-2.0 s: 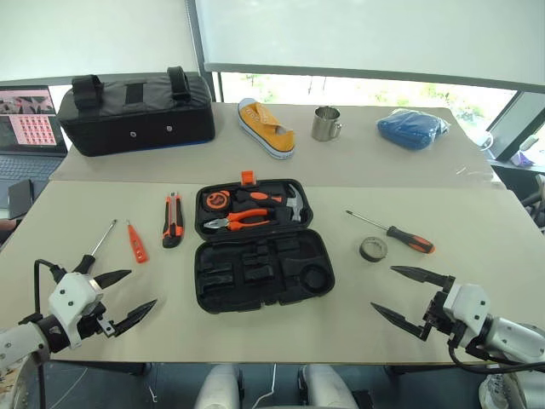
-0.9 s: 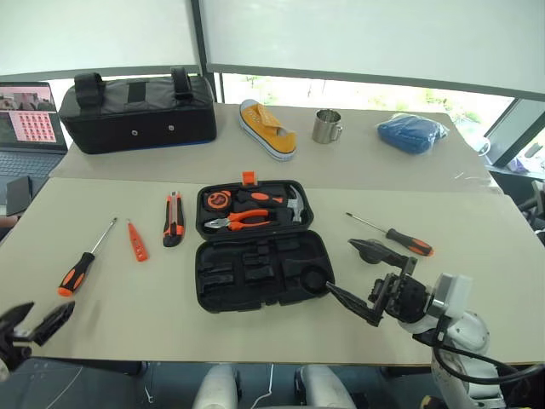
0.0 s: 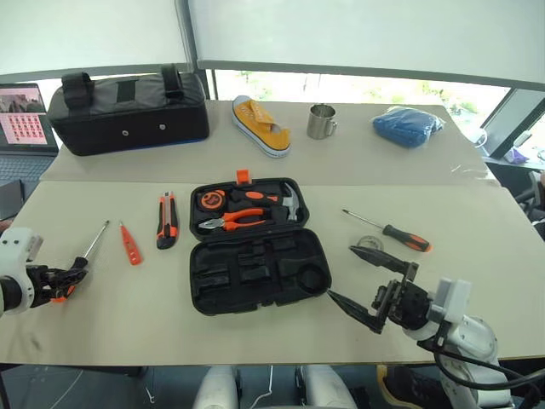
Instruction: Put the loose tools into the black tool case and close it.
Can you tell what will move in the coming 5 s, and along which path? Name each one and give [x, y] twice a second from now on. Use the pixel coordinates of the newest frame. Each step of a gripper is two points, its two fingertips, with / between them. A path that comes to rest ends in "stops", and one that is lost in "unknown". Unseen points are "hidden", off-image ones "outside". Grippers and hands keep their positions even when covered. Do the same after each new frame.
black and orange screwdriver: [76, 270] [162, 217] [230, 248] [244, 250] [242, 247] [245, 245] [245, 245] [249, 250] [244, 249] stops
black and orange screwdriver: [393, 233] [402, 237] [398, 234] [399, 234] [401, 235] [403, 236] [403, 236] [405, 239] [400, 235] stops
orange voltage tester pen: [129, 245] [139, 240] hidden hidden hidden hidden [141, 238] [147, 243] [140, 243] hidden hidden
orange and black utility knife: [167, 222] [176, 218] [172, 219] [173, 218] [175, 217] [179, 217] [178, 217] [183, 222] [176, 222] [174, 222] [171, 222]
roll of black tape: [370, 248] [376, 251] [374, 249] [374, 249] [376, 249] [379, 250] [378, 250] [381, 252] [376, 250] stops
black tool case: [256, 246] [265, 245] [261, 245] [261, 245] [263, 244] [267, 242] [267, 242] [270, 245] [264, 245] stops
left gripper: [78, 269]/[88, 272] [167, 216]/[163, 228] [227, 243]/[225, 254] [239, 245]/[237, 256] [243, 242]/[238, 260] [252, 241]/[245, 260] [253, 239]/[252, 245] [256, 243]/[255, 248] [195, 225]/[207, 266] [207, 230]/[217, 269] [218, 242]/[224, 279]
right gripper: [348, 247]/[327, 291] [376, 245]/[353, 287] [384, 244]/[356, 283] [382, 246]/[354, 283] [377, 248]/[351, 286] [373, 252]/[347, 289] [373, 252]/[347, 289] [372, 255]/[347, 289] [471, 269]/[431, 289] [440, 244]/[412, 264] [412, 228]/[396, 245]

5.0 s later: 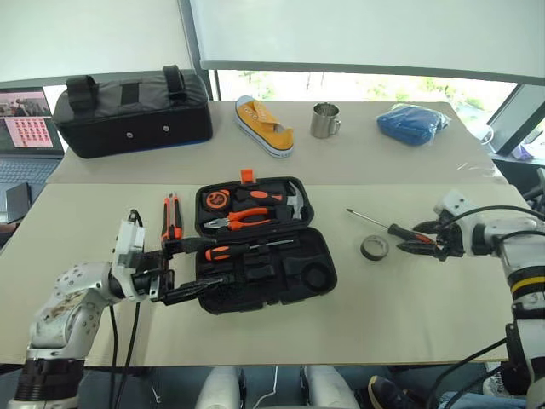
black and orange screwdriver: [399, 233] [403, 211] [349, 220] [304, 240] [282, 253] [281, 256] [279, 256] [274, 257] [278, 256] stops
left gripper: [218, 242]/[224, 279] [210, 245]/[216, 285] [194, 256]/[204, 293] [182, 265]/[195, 300] [177, 269]/[192, 303] [177, 267]/[192, 301] [179, 265]/[194, 298] [176, 263]/[192, 296] [118, 268]/[148, 290] [53, 296]/[92, 294] [102, 243]/[136, 238]
right gripper: [412, 228]/[396, 245] [412, 210]/[404, 222] [357, 213]/[354, 228] [313, 228]/[314, 246] [285, 231]/[288, 256] [270, 236]/[274, 251] [271, 246]/[271, 252] [265, 250]/[266, 254] [304, 215]/[300, 241] [359, 228]/[341, 265] [348, 201]/[332, 245]

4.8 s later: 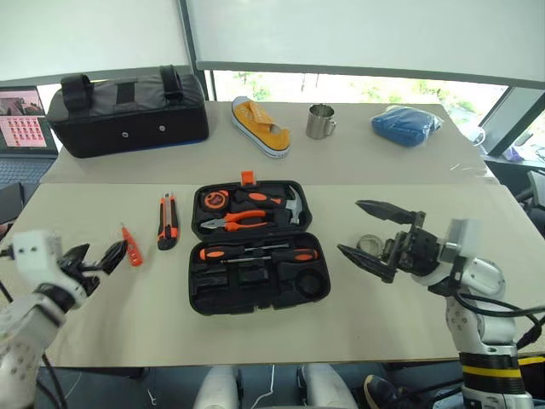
orange voltage tester pen: [131, 246] [133, 245] [127, 243] [199, 256] [234, 265] [238, 268] [237, 268] stops
left gripper: [89, 244]/[126, 241] [122, 242]/[150, 234] [118, 244]/[131, 243] [192, 250]/[193, 262] [230, 257]/[227, 271] [237, 261]/[234, 274] [247, 242]/[243, 266] [248, 247]/[245, 263] [246, 263]/[245, 268] [244, 264]/[243, 269] [163, 271]/[185, 282]
right gripper: [355, 202]/[337, 245] [338, 199]/[324, 245] [337, 211]/[325, 256] [352, 237]/[342, 284] [357, 248]/[347, 295] [355, 247]/[344, 293] [354, 250]/[342, 295] [353, 252]/[340, 296] [352, 253]/[338, 295] [351, 250]/[338, 291] [363, 248]/[345, 288]

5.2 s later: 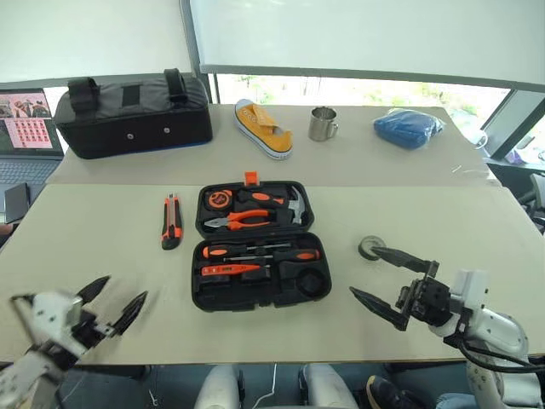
black and orange screwdriver: [238, 249] [239, 249] [236, 249] [238, 249] [241, 249] [239, 248] [243, 248] [249, 247] stops
black and orange screwdriver: [280, 256] [282, 256] [280, 256] [281, 256] [284, 256] [282, 256] [285, 256] [291, 255] stops
orange voltage tester pen: [233, 269] [234, 269] [232, 270] [233, 270] [236, 268] [234, 268] [239, 268] [245, 267] stops
orange and black utility knife: [171, 222] [173, 221] [167, 217] [162, 203] [190, 226] [239, 279] [250, 286] [262, 286] stops
black tool case: [259, 246] [260, 246] [258, 246] [259, 246] [262, 245] [260, 245] [264, 245] [270, 245] stops
left gripper: [110, 276]/[147, 291] [115, 255]/[151, 257] [155, 211]/[183, 210] [154, 199]/[178, 204] [188, 219]/[198, 238] [236, 269]/[235, 294] [248, 276]/[247, 299] [263, 273]/[264, 300] [270, 264]/[272, 289] [262, 272]/[261, 277] [266, 279]/[265, 284]
right gripper: [370, 248]/[349, 287] [365, 229]/[344, 268] [358, 221]/[338, 261] [360, 223]/[340, 263] [363, 229]/[344, 270] [367, 243]/[348, 285] [367, 245]/[347, 286] stops

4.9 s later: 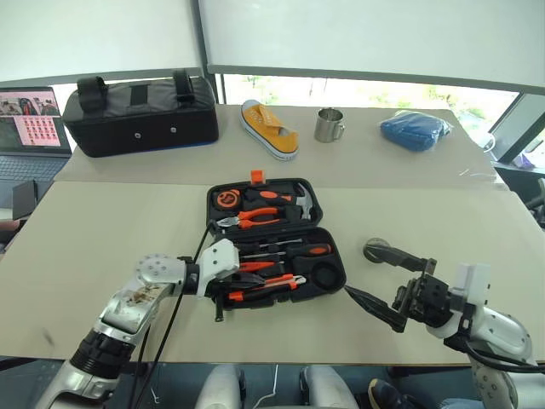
black and orange screwdriver: [250, 246] [251, 250] [248, 250] [246, 248] [248, 248] [245, 249] [248, 248] [251, 249] [249, 248] [248, 250] [245, 260]
black and orange screwdriver: [292, 251] [293, 254] [291, 253] [288, 252] [291, 252] [288, 252] [291, 252] [294, 253] [293, 252] [291, 256] [289, 273]
orange voltage tester pen: [248, 267] [248, 270] [246, 270] [243, 269] [245, 269] [242, 270] [245, 269] [248, 269] [247, 269] [244, 271] [237, 281]
orange and black utility knife: [264, 288] [265, 290] [261, 291] [259, 289] [262, 290] [258, 290] [262, 290] [264, 290] [263, 291] [259, 293] [248, 307]
roll of black tape: [376, 251] [376, 253] [374, 251] [372, 248] [372, 250] [343, 248] [330, 268] [329, 277] [327, 277] [324, 283] [318, 307]
black tool case: [272, 244] [272, 247] [270, 246] [266, 245] [270, 245] [266, 245] [269, 244] [272, 244] [270, 245] [270, 247] [267, 259]
left gripper: [265, 279]/[264, 283] [270, 282]/[270, 286] [212, 249]/[218, 277] [200, 238]/[207, 278] [213, 251]/[217, 298] [212, 260]/[210, 312] [204, 274]/[202, 325] [196, 263]/[201, 309] [190, 235]/[193, 246] [208, 239]/[209, 243] [209, 243]/[210, 246]
right gripper: [365, 245]/[344, 286] [362, 243]/[342, 282] [407, 269]/[382, 302] [405, 247]/[382, 279] [370, 244]/[358, 270] [340, 251]/[332, 263] [329, 271]/[323, 282] [326, 275]/[327, 300] [336, 234]/[337, 242] [324, 231]/[324, 235] [326, 251]/[326, 255]

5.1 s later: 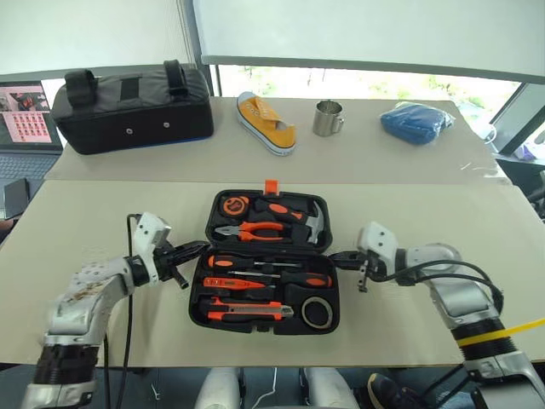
roll of black tape: [317, 313] [317, 312] [317, 312] [317, 304] [322, 295] [322, 297] hidden hidden hidden hidden hidden
black tool case: [267, 262] [267, 262] [267, 262] [267, 256] [267, 249] [270, 275] [271, 284] [268, 281] [260, 265] stops
left gripper: [208, 243]/[209, 246] [213, 235]/[214, 239] [219, 227]/[219, 233] [215, 222]/[215, 228] [201, 225]/[202, 232] [186, 247]/[193, 257] [181, 248]/[190, 262] [213, 250]/[213, 254] [204, 258]/[204, 263] [236, 239]/[236, 243] [271, 250]/[271, 253]
right gripper: [327, 256]/[327, 260] [324, 243]/[324, 248] [320, 231]/[320, 237] [320, 225]/[320, 231] [330, 219]/[328, 225] [354, 248]/[346, 258] [367, 284]/[363, 296] [325, 309]/[325, 313] [316, 269]/[316, 272] [328, 287]/[328, 290] [300, 292]/[300, 295]

